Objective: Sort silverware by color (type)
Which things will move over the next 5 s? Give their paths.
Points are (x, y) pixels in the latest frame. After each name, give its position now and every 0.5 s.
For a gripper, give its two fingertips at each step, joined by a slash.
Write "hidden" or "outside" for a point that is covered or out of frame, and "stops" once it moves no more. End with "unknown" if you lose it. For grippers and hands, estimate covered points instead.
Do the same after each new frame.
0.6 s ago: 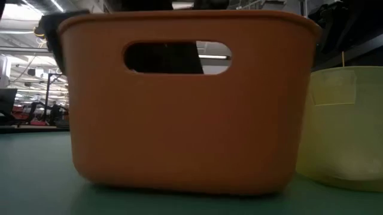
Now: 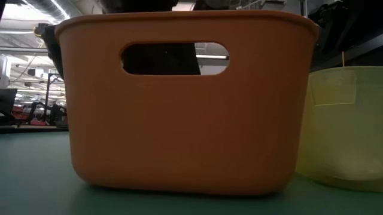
left gripper: (90, 116)/(180, 122) outside outside outside (93, 51)/(111, 45) (94, 64)/(113, 58) (97, 83)/(118, 77) (102, 93)/(123, 90) (104, 97)/(125, 94) stops
right gripper: (306, 51)/(323, 53) (306, 51)/(323, 53) (306, 51)/(323, 53) (306, 51)/(323, 53) (306, 51)/(323, 53) (307, 46)/(326, 48) (308, 39)/(329, 43) outside outside (326, 21)/(338, 24) (306, 39)/(322, 40)

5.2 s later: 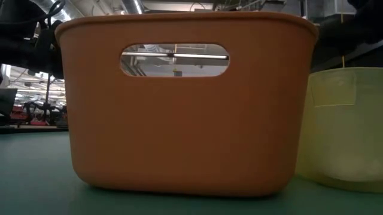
right gripper: (293, 51)/(311, 51) (286, 64)/(306, 66) (280, 78)/(300, 81) (276, 89)/(297, 92) (275, 93)/(296, 96) stops

